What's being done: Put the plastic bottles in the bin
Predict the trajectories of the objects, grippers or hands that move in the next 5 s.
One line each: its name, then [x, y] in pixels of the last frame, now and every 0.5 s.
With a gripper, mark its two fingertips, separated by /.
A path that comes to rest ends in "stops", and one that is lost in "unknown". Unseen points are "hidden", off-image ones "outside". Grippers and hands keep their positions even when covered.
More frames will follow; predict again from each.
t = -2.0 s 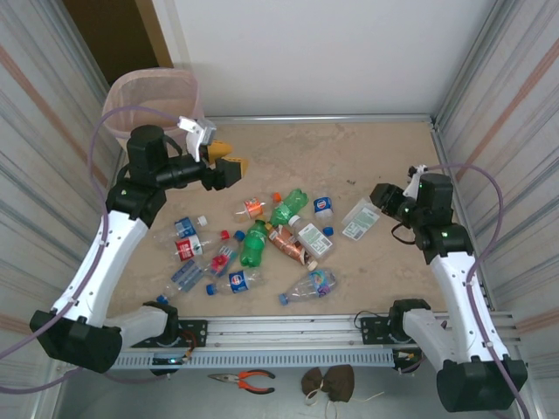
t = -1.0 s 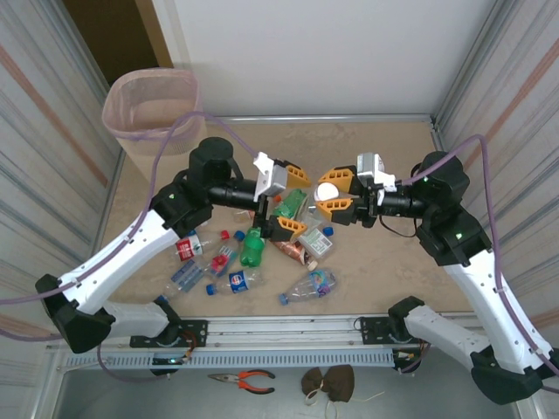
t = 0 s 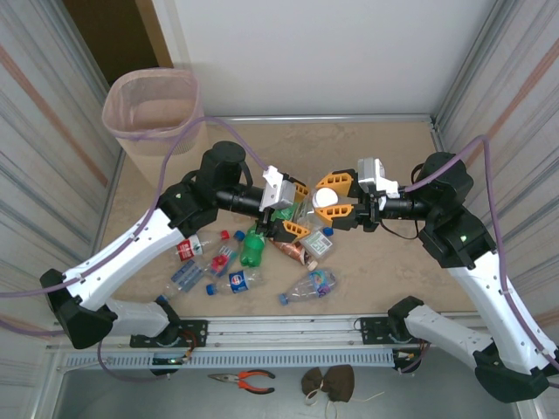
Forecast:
clear square bottle with white cap: [313, 209] [310, 203] [271, 161] [205, 110] [152, 89] [138, 97] hidden hidden hidden hidden hidden
robot's left gripper: [314, 205]/[309, 232] [311, 198]/[308, 225] [268, 158]/[275, 181] [199, 113]/[217, 124] [137, 95]/[159, 98] [133, 117]/[152, 117] [132, 117]/[154, 116] [140, 108]/[163, 107] [153, 104]/[175, 105] [188, 143]/[209, 147] [194, 156]/[215, 159]
robot's right gripper: [317, 207]/[318, 189] [324, 218]/[328, 181] [322, 217]/[331, 184] [317, 214]/[326, 186] [311, 214]/[319, 188] [310, 216]/[318, 190] [311, 211]/[321, 187] [314, 190]/[332, 180] [324, 196]/[342, 196] [314, 193]/[333, 193] [315, 199]/[332, 198]

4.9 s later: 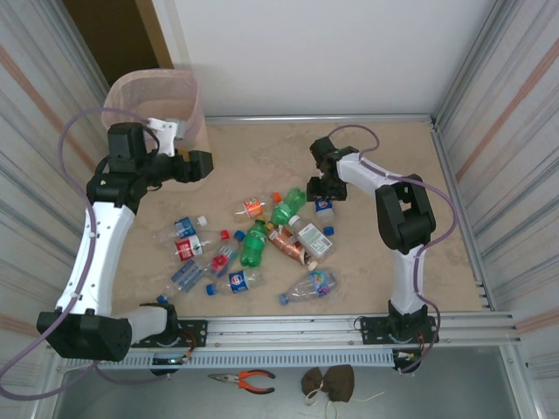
Pepsi bottle with blue cap: [323, 209] [328, 206] [322, 179] [316, 156] [312, 151] [312, 152] [288, 135] [248, 117] [210, 106] [171, 94] [172, 99]
robot's left gripper: [193, 155]/[214, 158] [200, 157]/[220, 161] [226, 152]/[241, 163] [276, 154]/[287, 171] [311, 152]/[319, 169] [319, 157]/[324, 168] [301, 147]/[308, 156] [217, 100]/[230, 105] [170, 87]/[186, 89] [170, 101]/[185, 103] [171, 107]/[186, 109]
robot's right gripper: [314, 199]/[332, 198] [318, 196]/[334, 195] [317, 158]/[332, 159] [311, 137]/[324, 136] [307, 135]/[320, 132] [308, 135]/[321, 132] [318, 135]/[337, 131] [326, 150]/[347, 146] [324, 155]/[344, 151] stops

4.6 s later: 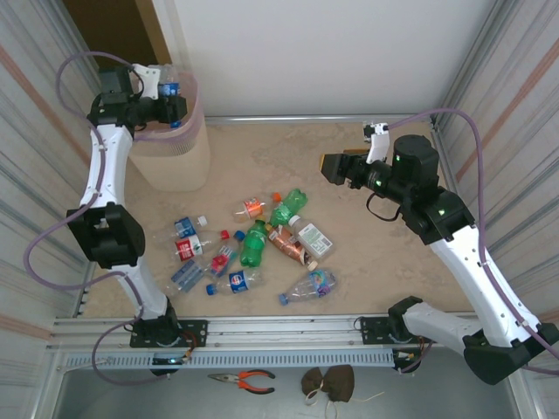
robot's left gripper: [170, 102]/[185, 104] [172, 108]/[187, 110] [177, 116]/[191, 117] [173, 114]/[194, 115] [169, 93]/[191, 97] [218, 136]/[237, 150] [237, 163]/[253, 178] [247, 176]/[260, 191] [248, 193]/[261, 207] [253, 197]/[265, 210] [256, 197]/[265, 207]
robot's right gripper: [323, 157]/[344, 153] [324, 158]/[345, 154] [333, 158]/[355, 154] [333, 162]/[355, 158] [334, 163]/[356, 160] [333, 167]/[355, 163] [333, 170]/[355, 167] [333, 176]/[355, 172] stops

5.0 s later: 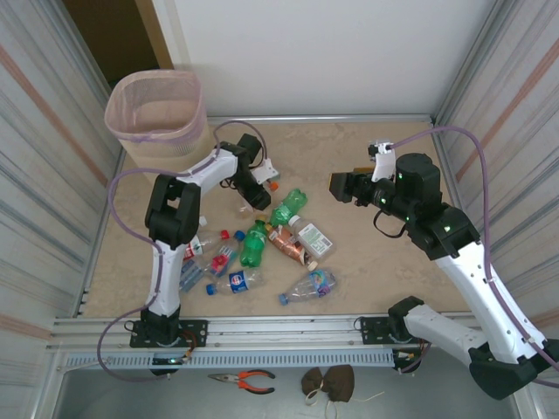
orange-label bottle with orange cap: [257, 199] [255, 161] [214, 129] [173, 96] [162, 99] [158, 111] [154, 122] [155, 133] hidden [155, 133] [155, 133]
robot's left gripper: [256, 197]/[265, 206] [257, 156]/[267, 168] [215, 111]/[230, 122] [165, 87]/[182, 91] [142, 104]/[160, 105] [146, 125]/[165, 126] [147, 121]/[169, 121] [151, 99]/[174, 103] [204, 151]/[221, 167] [199, 202]/[211, 216] [198, 209]/[209, 223]
robot's right gripper: [332, 175]/[354, 171] [332, 174]/[353, 170] [330, 172]/[351, 168] [327, 171]/[348, 167] [323, 170]/[344, 166] [321, 170]/[342, 166] [321, 170]/[342, 166] [322, 170]/[342, 165] [328, 168]/[348, 163] stops

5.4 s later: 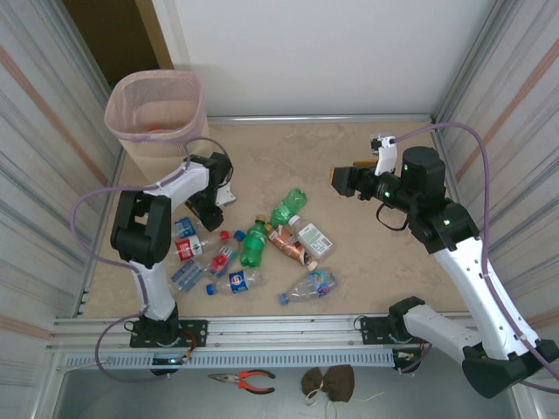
blue-label bottle with white cap: [180, 230] [180, 230] [179, 224] [183, 211] [190, 194] [194, 176] [187, 150] [179, 125] [169, 106] [174, 120] [176, 129]
robot's left gripper: [198, 215]/[209, 227] [199, 220]/[207, 229] [197, 216]/[203, 223] [199, 185]/[206, 192] [203, 166]/[211, 173] [212, 156]/[220, 162] [219, 148]/[227, 154] [173, 91]/[184, 96] [154, 72]/[164, 73] [171, 106]/[181, 105] [176, 121]/[193, 120]
robot's right gripper: [333, 169]/[354, 165] [334, 170]/[354, 166] [334, 171]/[355, 166] [335, 166]/[356, 162] [342, 165]/[363, 161] [350, 173]/[372, 167] [353, 180]/[376, 175] [356, 178]/[380, 173] [348, 173]/[371, 169] [346, 172]/[368, 169] [339, 172]/[361, 169]

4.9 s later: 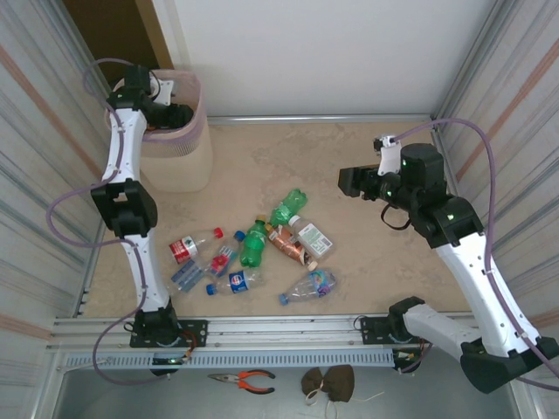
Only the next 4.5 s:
green bottle with yellow cap: [287, 209] [287, 209] [287, 209] [287, 209] [287, 209] [287, 206] [287, 201] [300, 170] [311, 169] [313, 174]
robot's left gripper: [177, 121]/[192, 120] [169, 106]/[190, 104] [160, 86]/[181, 88] [191, 148]/[210, 155] [206, 172]/[223, 180] [204, 172]/[222, 180] [206, 171]/[222, 179] [222, 162]/[235, 171] [269, 164]/[275, 190] [309, 173]/[310, 205]
robot's right gripper: [341, 172]/[363, 169] [329, 177]/[351, 173] [319, 183]/[340, 184] [310, 192]/[332, 207] [289, 189]/[307, 207] [287, 194]/[300, 208] [290, 184]/[302, 196] [297, 146]/[312, 152] [301, 156]/[314, 145] [299, 177]/[308, 156]

